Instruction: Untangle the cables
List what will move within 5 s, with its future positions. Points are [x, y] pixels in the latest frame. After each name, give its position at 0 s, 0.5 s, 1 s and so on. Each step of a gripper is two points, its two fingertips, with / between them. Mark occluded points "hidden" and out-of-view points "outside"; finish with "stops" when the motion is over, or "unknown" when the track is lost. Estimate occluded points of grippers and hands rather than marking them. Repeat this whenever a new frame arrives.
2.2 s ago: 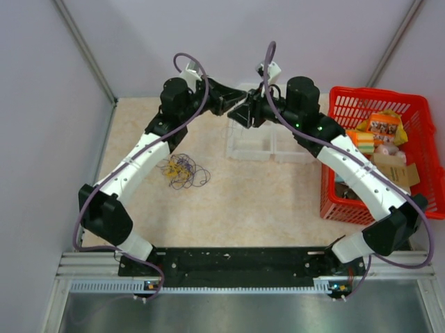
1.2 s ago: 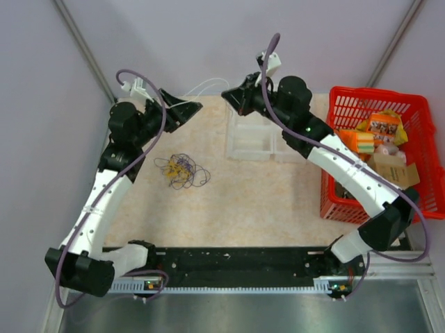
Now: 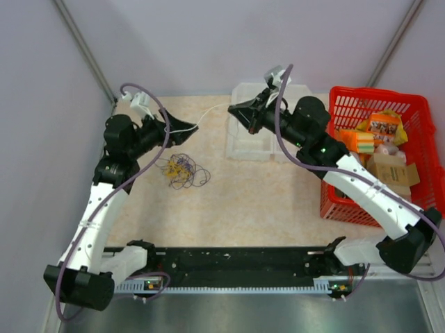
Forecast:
white cable: [200, 119] [211, 101] [207, 71] hidden hidden hidden hidden hidden hidden [253, 96] [253, 96]
robot's left gripper: [185, 129]/[197, 127] [196, 175]/[208, 176] [186, 181]/[197, 188] [181, 178]/[195, 185] [183, 176]/[197, 182] [184, 176]/[197, 181] [184, 176]/[197, 181] [180, 183]/[196, 177] [177, 202]/[190, 193] [168, 209]/[180, 201] [158, 205]/[171, 196]
robot's right gripper: [229, 107]/[229, 107] [215, 78]/[215, 78] [219, 50]/[220, 50] [248, 58]/[248, 58] [263, 76]/[263, 76] [260, 96]/[260, 96] [257, 92]/[268, 93] [248, 85]/[271, 84] [197, 141]/[216, 133] [185, 173]/[196, 164] [184, 164]/[191, 158]

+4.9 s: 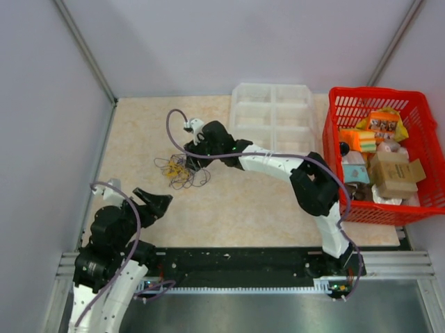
dark brown cable: [185, 171] [185, 171] [186, 170] [190, 133] [192, 102] [199, 69] [211, 61] [224, 98] [238, 138] [255, 170] [252, 189]
yellow cable: [177, 169] [177, 169] [177, 168] [182, 164] [187, 164] [186, 171] [186, 169] [188, 172] [190, 175] hidden [184, 173]
yellow cable: [175, 171] [175, 171] [176, 170] [180, 167] [184, 174] [182, 180] [182, 180] [185, 180] [187, 181] hidden hidden
purple cable: [184, 173] [184, 173] [184, 173] [190, 171] [191, 174] [188, 175] [188, 176] [190, 177] [192, 178] [193, 178] [189, 176]
robot's left gripper: [157, 204]/[170, 196] [158, 204]/[171, 195] [161, 203]/[175, 193] [169, 176]/[183, 170] [184, 175]/[199, 169] [184, 132]/[197, 141] [191, 109]/[204, 122] [227, 100]/[227, 100] [217, 67]/[217, 67] [264, 161]/[264, 161] [237, 170]/[237, 170]
robot's right gripper: [186, 166]/[193, 159] [184, 169]/[190, 164] [189, 166]/[189, 166] [182, 95]/[183, 95] [189, 50]/[189, 49] [208, 5]/[208, 5] outside outside [251, 98]/[252, 97] [279, 169]/[280, 169] [264, 185]/[265, 185]

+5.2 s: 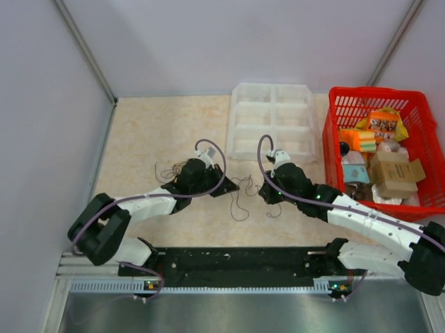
dark brown cable: [250, 198] [248, 207] [247, 208] [247, 209] [244, 207] [234, 189] [229, 134] [239, 100] [246, 112] [251, 116] [253, 116]
robot's left gripper: [239, 187]/[239, 187] [228, 197]/[238, 194] [202, 193]/[214, 191] [189, 191]/[199, 189] [183, 194]/[193, 193] [180, 192]/[190, 191] [174, 187]/[184, 187] [172, 186]/[184, 186] [169, 185]/[180, 185] [165, 186]/[177, 185] [175, 184]/[189, 182]
robot's right gripper: [260, 191]/[261, 191] [259, 193]/[259, 193] [251, 187]/[268, 187] [240, 192]/[256, 199] [237, 188]/[247, 193] [237, 179]/[237, 179] [235, 92]/[235, 92] [245, 82]/[245, 82] [254, 96]/[254, 96] [255, 112]/[260, 112] [254, 114]/[269, 113]

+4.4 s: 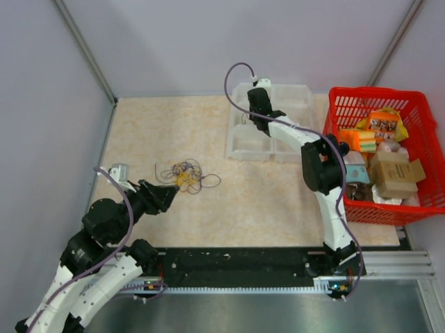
robot's left gripper: [166, 186]/[178, 186] [174, 184]/[187, 182] [194, 184]/[207, 182] [195, 189]/[206, 187] [195, 189]/[206, 187] [195, 189]/[206, 187] [196, 189]/[206, 188] [196, 190]/[207, 188] [199, 189]/[211, 187] [180, 176]/[194, 171] [175, 175]/[188, 165]
robot's right gripper: [257, 111]/[259, 111] [253, 115]/[268, 114] [252, 101]/[270, 102] [249, 101]/[267, 100] [255, 101]/[262, 100] [259, 101]/[259, 101] [258, 94]/[258, 94] [256, 110]/[256, 110] [259, 118]/[260, 118] [254, 112]/[270, 105] [210, 133]/[229, 125]

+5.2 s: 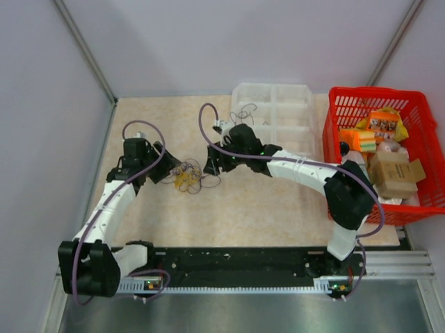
yellow cable: [184, 173] [184, 173] [183, 165] [181, 122] [188, 130] [199, 128] [217, 118] [236, 107] [248, 138] [248, 142] [247, 143]
robot's left gripper: [169, 173]/[180, 163] [173, 168]/[180, 161] [170, 150]/[170, 150] [162, 102]/[162, 102] [171, 108]/[171, 108] [178, 119]/[178, 119] [172, 132]/[180, 127] [165, 171]/[181, 163] [176, 173]/[191, 163] [170, 169]/[188, 159] [174, 172]/[188, 166]
robot's right gripper: [204, 170]/[216, 164] [194, 169]/[204, 163] [190, 177]/[201, 172] [198, 172]/[210, 162] [205, 148]/[217, 129] [173, 155]/[187, 135] [188, 143]/[188, 143] [239, 110]/[239, 110] [245, 141]/[245, 141] [245, 143]/[254, 139] [243, 130]/[259, 124]

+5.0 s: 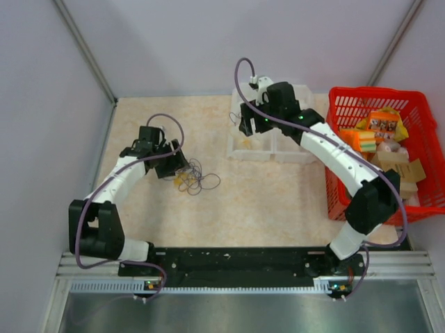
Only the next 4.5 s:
yellow cable: [182, 180] [182, 180] [182, 180] [182, 180] [182, 180] [182, 180] [182, 180] [169, 159] [157, 132] [166, 131]
purple cable: [188, 175] [188, 175] [188, 175] [188, 175] [188, 175] [188, 175] [188, 175] [184, 173] [176, 172] [167, 176]
robot's left gripper: [175, 174]/[189, 167] [177, 177]/[191, 171] [180, 177]/[193, 171] [180, 176]/[193, 170] [181, 178]/[194, 172] [176, 182]/[190, 175] [174, 179]/[187, 177] [172, 166]/[172, 166] [115, 103]/[115, 103] [145, 98]/[145, 98]
robot's right gripper: [241, 128]/[257, 122] [231, 128]/[240, 124] [236, 126]/[241, 123] [236, 123]/[236, 123] [243, 128]/[243, 128] [252, 146]/[260, 142] [239, 141]/[251, 135] [228, 158]/[240, 152] [206, 154]/[219, 143] [166, 142]/[166, 120]

